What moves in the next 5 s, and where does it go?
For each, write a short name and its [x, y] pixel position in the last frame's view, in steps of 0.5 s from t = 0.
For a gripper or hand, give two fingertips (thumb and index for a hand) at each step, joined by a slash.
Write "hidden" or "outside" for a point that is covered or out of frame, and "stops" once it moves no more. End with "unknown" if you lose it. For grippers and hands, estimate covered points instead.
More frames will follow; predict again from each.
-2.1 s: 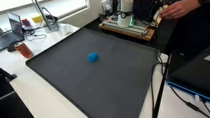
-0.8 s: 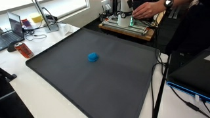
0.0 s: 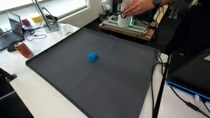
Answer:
thin wooden stick: [120, 8] [120, 6] hidden hidden hidden hidden hidden hidden hidden [99, 29] [93, 42]
human hand: [124, 10]/[122, 12] [123, 8]/[121, 10] [132, 10]/[130, 13] [142, 13]/[139, 15] outside outside outside outside outside outside outside
gripper: outside [113, 0]/outside [117, 1]/outside [118, 1]/[120, 1] outside outside outside outside [111, 3]/[113, 3] [97, 21]/[99, 21] [91, 36]/[92, 37]

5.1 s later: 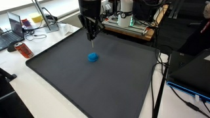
thin wooden stick: [92, 43] [93, 52] [93, 56] hidden hidden hidden hidden [81, 54] [78, 52] [74, 49] [74, 48]
white ring VR controller: hidden hidden hidden hidden hidden hidden hidden [202, 24] [193, 24] [182, 22] [175, 19]
human hand: outside outside outside outside outside outside outside [201, 20]/[190, 29] [193, 22]/[182, 30] [183, 20]/[173, 27] [177, 18]/[168, 23]
gripper: [90, 37]/[92, 39] [92, 47]/[93, 48] [93, 53]/[94, 55] [91, 57]/[93, 59] [93, 60]/[94, 61] [91, 61]/[92, 62] [83, 57]/[85, 58] [78, 52]/[80, 54] [72, 48]/[73, 49] [69, 45]/[69, 46] [66, 44]/[67, 44]

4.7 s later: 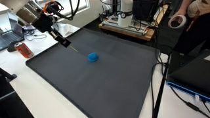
thin wooden stick: [73, 49] [74, 47] [75, 46] [77, 44] [79, 43] [81, 42] [83, 42] [84, 45] [87, 44] [90, 42] [92, 41]
white ring VR controller: [178, 21] [174, 18] [170, 15] [169, 11] [168, 7] [171, 3] hidden hidden hidden hidden hidden
human hand: [179, 20]/[170, 26] [177, 17]/[168, 21] [174, 14]/[166, 16] [174, 10]/[165, 12] [174, 7]/[165, 8] [176, 2]/[168, 4] outside outside outside outside outside
gripper: [68, 44]/[68, 45] [66, 43]/[67, 44] [70, 41]/[70, 42] [74, 40]/[74, 39] [76, 38]/[76, 38] [79, 38]/[79, 37] [80, 37]/[81, 36] [82, 41]/[83, 41] [84, 41]/[84, 42] [87, 37]/[88, 38] [93, 35]/[93, 36]

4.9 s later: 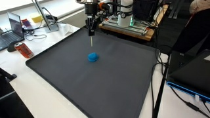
thin wooden stick: [92, 41] [94, 41] [97, 40] [99, 40] [100, 40] [101, 42] [103, 48] [100, 52] [96, 52] [91, 52] [89, 48]
gripper: [91, 35]/[92, 36] [96, 35]/[97, 35] [96, 34]/[98, 35] [100, 35]/[101, 35] [100, 34]/[102, 35] [104, 35]/[105, 36] [106, 42]/[107, 44] [103, 50]/[104, 52] [98, 52]/[99, 54] [90, 49]/[92, 50] [87, 43]/[89, 44]

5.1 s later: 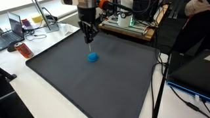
thin wooden stick: [90, 47] [92, 43] [91, 45] [93, 49] [92, 51] [92, 52] [92, 54] [92, 55] [93, 55] [92, 54] [92, 51]
gripper: [88, 41]/[90, 42] [90, 36]/[91, 37] [90, 39]/[91, 40] [91, 44]/[92, 45] [90, 46]/[91, 47] [90, 47]/[91, 48] [91, 49]/[92, 50] [91, 52]/[92, 52] [91, 51]/[92, 52] [91, 51]/[92, 52] [91, 49]/[92, 50]

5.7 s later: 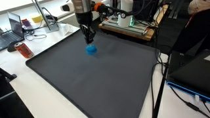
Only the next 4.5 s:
blue play dough lump: [91, 49] [90, 47] [90, 45] [90, 45] [90, 44] [88, 44] [89, 44] [91, 44] [89, 44] [88, 45]
thin wooden stick: [91, 47] [90, 44] [90, 42] [89, 41] [90, 40] [88, 40] [88, 40] [90, 40] [89, 40] [88, 41]
gripper: [89, 42]/[90, 42] [88, 38]/[89, 39] [88, 36]/[89, 37] [87, 35]/[88, 36] [88, 34]/[89, 35] [86, 34]/[87, 35] [86, 34]/[87, 35] [87, 35]/[88, 35] [86, 34]/[87, 35] [86, 35]/[87, 36]

